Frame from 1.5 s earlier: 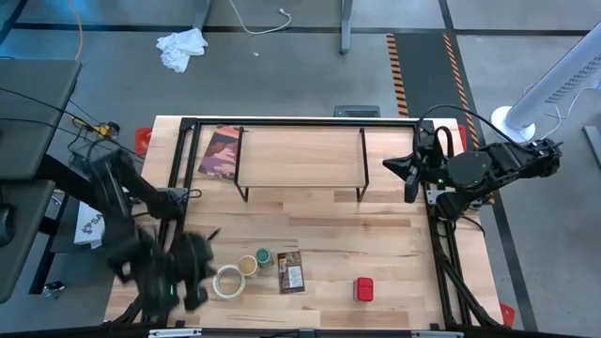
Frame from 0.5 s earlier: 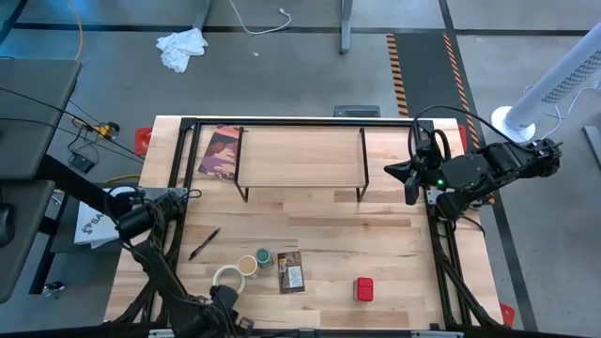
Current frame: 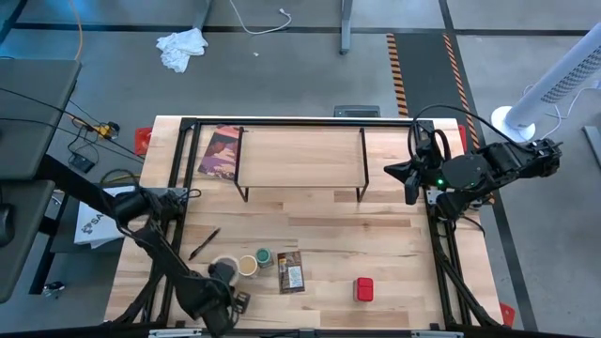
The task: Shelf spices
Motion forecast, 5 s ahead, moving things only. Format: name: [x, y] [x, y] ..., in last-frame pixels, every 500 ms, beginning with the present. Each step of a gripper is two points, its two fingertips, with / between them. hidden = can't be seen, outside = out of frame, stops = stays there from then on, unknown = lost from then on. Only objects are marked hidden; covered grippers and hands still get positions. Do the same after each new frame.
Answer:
white tape roll: [224, 270] [224, 253] [223, 235] [223, 228] [223, 228] [235, 217] hidden hidden hidden [220, 211] [220, 211]
black pen: [205, 243] [204, 240] [203, 236] [204, 233] [205, 228] hidden hidden hidden hidden hidden [201, 218]
robot's left gripper: [228, 293]/[228, 293] [205, 237]/[205, 237] [196, 241]/[196, 241] [191, 260]/[191, 260] [202, 244]/[202, 244] [213, 222]/[213, 222] [234, 215]/[234, 215] [226, 218]/[226, 218] [217, 210]/[217, 210] [230, 194]/[230, 194] [209, 155]/[209, 155]

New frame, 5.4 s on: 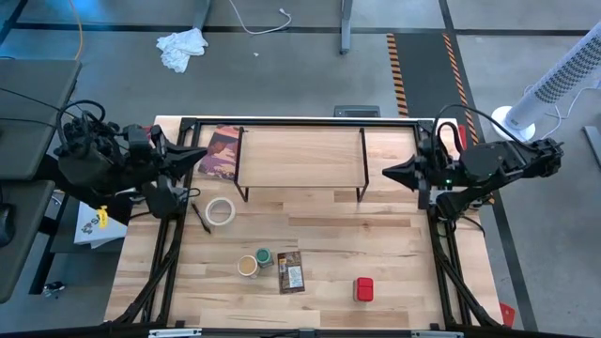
robot's left gripper: [207, 150]/[208, 151] [231, 180]/[230, 195] [242, 227]/[243, 247] [237, 249]/[240, 266] [237, 239]/[240, 257] [233, 233]/[237, 251] [233, 226]/[238, 243] [229, 224]/[234, 241] [225, 215]/[229, 233] [237, 209]/[241, 227] [260, 232]/[260, 250]
robot's right gripper: [382, 173]/[382, 173] [384, 178]/[384, 178] [384, 178]/[384, 178] [376, 185]/[376, 185] [370, 194]/[370, 194] [354, 209]/[354, 209] [346, 197]/[348, 192] [331, 196]/[339, 183] [311, 202]/[318, 187] [290, 223]/[294, 205] [294, 219]/[297, 200]

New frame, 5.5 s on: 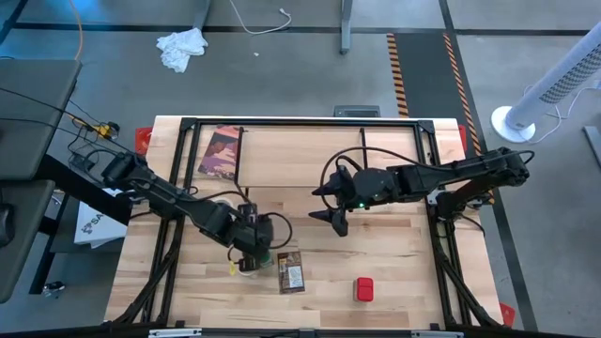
green-lidded spice jar: [264, 257] [264, 257] [268, 264] [269, 265] [269, 266] hidden hidden hidden [249, 189] [244, 158] hidden
robot's left gripper: [262, 239]/[262, 240] [257, 246]/[257, 246] [267, 254]/[267, 254] [267, 251]/[263, 266] [275, 248]/[268, 270] [277, 251]/[271, 272] [275, 255]/[271, 276] [272, 258]/[270, 270] [251, 201]/[253, 214] [237, 152]/[240, 163] [244, 149]/[244, 160]
robot's right gripper: [310, 214]/[312, 194] [310, 214]/[312, 194] [310, 214]/[312, 194] [311, 216]/[314, 196] [313, 218]/[316, 199] [313, 218]/[316, 199] [314, 219]/[317, 200] [315, 219]/[317, 200] [319, 209]/[321, 189] [318, 204]/[322, 184] [318, 203]/[322, 184]

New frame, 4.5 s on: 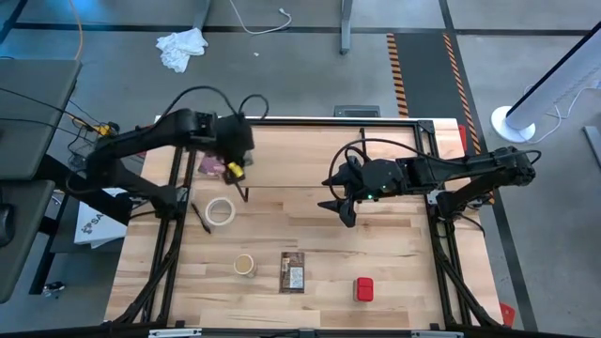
robot's left gripper: [240, 150]/[243, 162] [244, 150]/[244, 161] [252, 143]/[252, 160] [248, 142]/[249, 159] [245, 137]/[244, 154] [243, 124]/[244, 142] [257, 140]/[256, 146] [255, 173]/[255, 173] [232, 237]/[232, 238] [235, 241]/[229, 256] [242, 238]/[234, 262]
robot's right gripper: [318, 204]/[322, 184] [318, 203]/[322, 184] [318, 204]/[323, 185] [318, 204]/[323, 185] [318, 204]/[323, 185] [318, 204]/[323, 185] [318, 204]/[323, 185] [318, 204]/[323, 186] [322, 210]/[325, 191] [324, 214]/[327, 195] [325, 214]/[328, 196]

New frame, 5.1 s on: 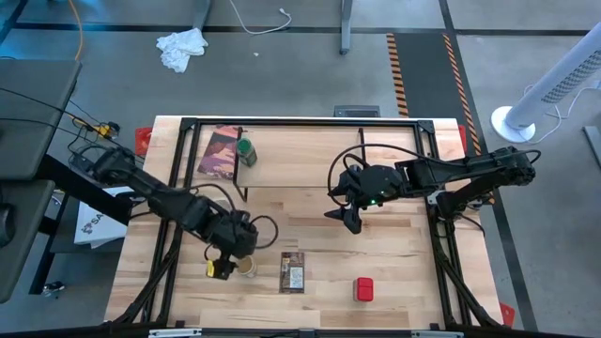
tan-lidded spice jar: [245, 266] [245, 266] hidden hidden hidden [217, 264] [216, 264] [216, 264] [216, 264] [216, 264] [235, 236]
robot's left gripper: [245, 242]/[238, 266] [246, 247]/[241, 271] [247, 252]/[241, 276] [247, 253]/[242, 276] [252, 260]/[249, 274] [247, 262]/[247, 265] [205, 240]/[204, 259] [210, 242]/[210, 266] [210, 243]/[210, 267] [212, 250]/[212, 273] [218, 258]/[218, 279]

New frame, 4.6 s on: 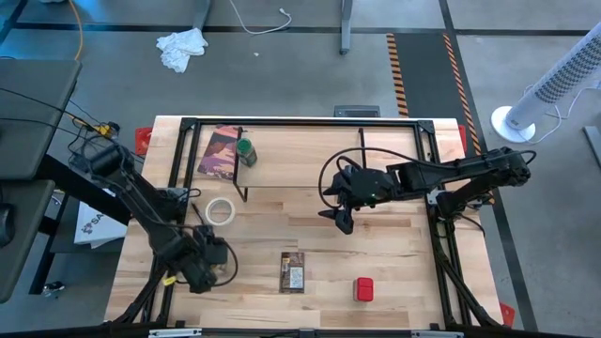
tan-lidded spice jar: [216, 264] [240, 229] [264, 195] [279, 174] hidden hidden [271, 155] stops
robot's left gripper: [213, 249]/[213, 273] [217, 259]/[218, 277] [236, 236]/[237, 256] [276, 134]/[280, 153] [273, 139]/[278, 156] [271, 141]/[276, 160] [276, 128]/[281, 148] [291, 137]/[295, 158] [274, 160]/[283, 185] [261, 185]/[273, 207] [253, 200]/[264, 219]
robot's right gripper: [319, 213]/[323, 194] [319, 212]/[323, 194] [330, 207]/[332, 189] [345, 199]/[347, 180] [347, 200]/[349, 182] [348, 201]/[350, 183] [348, 201]/[350, 183] [353, 215]/[352, 197] [362, 264]/[357, 246] [375, 278]/[372, 259] [365, 291]/[377, 278]

